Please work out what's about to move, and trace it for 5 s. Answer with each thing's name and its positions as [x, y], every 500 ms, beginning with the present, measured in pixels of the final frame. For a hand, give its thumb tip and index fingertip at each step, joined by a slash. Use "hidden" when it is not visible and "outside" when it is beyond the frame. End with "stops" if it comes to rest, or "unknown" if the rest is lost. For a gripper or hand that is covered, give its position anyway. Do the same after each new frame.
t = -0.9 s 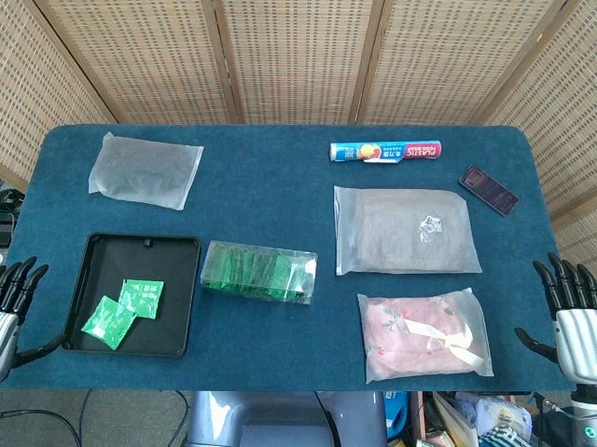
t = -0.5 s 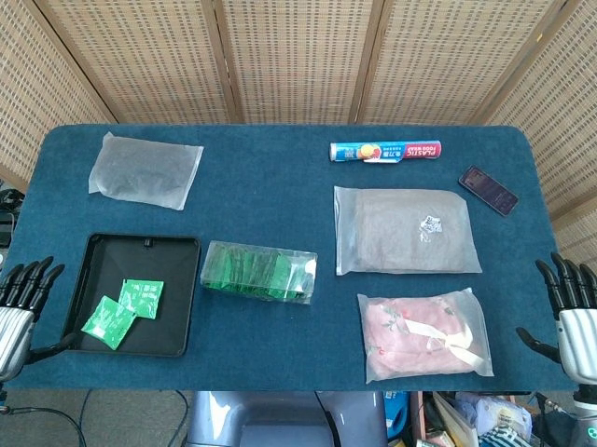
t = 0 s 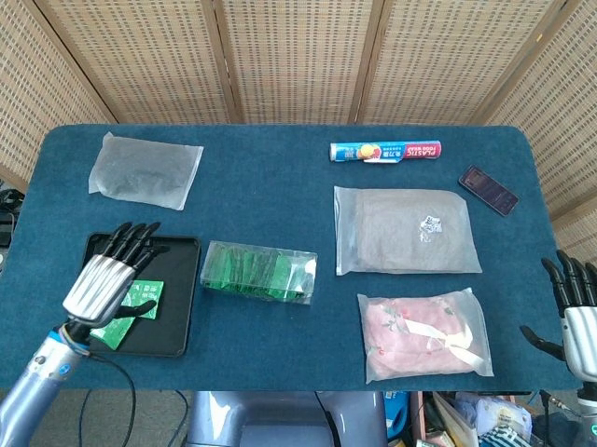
clear plastic box with hinged lid: [258, 272] [258, 272] [258, 272] [259, 271] [259, 272] [259, 272] [259, 270] [260, 268] [261, 264] [262, 255] [262, 252]
left hand: [156, 302]/[170, 248] [230, 290]/[249, 247] [243, 294]/[261, 255] [250, 290]/[266, 259] [250, 289]/[264, 259] [248, 287]/[261, 261] [248, 277]/[260, 260] [247, 253]/[258, 243] [242, 230]/[250, 214] [231, 217]/[234, 187] [228, 220]/[237, 197]
right hand: [521, 326]/[543, 259] [528, 323]/[553, 255] [531, 322]/[557, 254] stops

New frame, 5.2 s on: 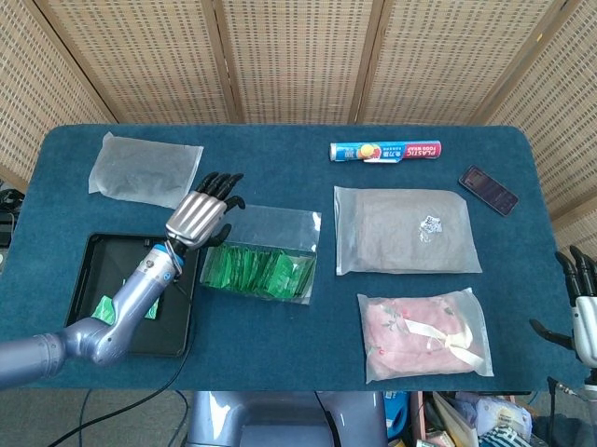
left hand: [229, 224]/[243, 208] [242, 258]/[257, 245] [257, 270]/[273, 256] [263, 275]/[280, 260] [256, 277]/[271, 263] [248, 274]/[263, 262] [250, 274]/[261, 263] [252, 274]/[260, 264] [254, 273]/[260, 264] [255, 268]/[262, 260] [245, 256]/[256, 246]
right hand: [530, 319]/[556, 251] [532, 319]/[560, 251] [536, 318]/[565, 250] [541, 317]/[573, 249] [542, 317]/[573, 249] [540, 317]/[572, 249] stops

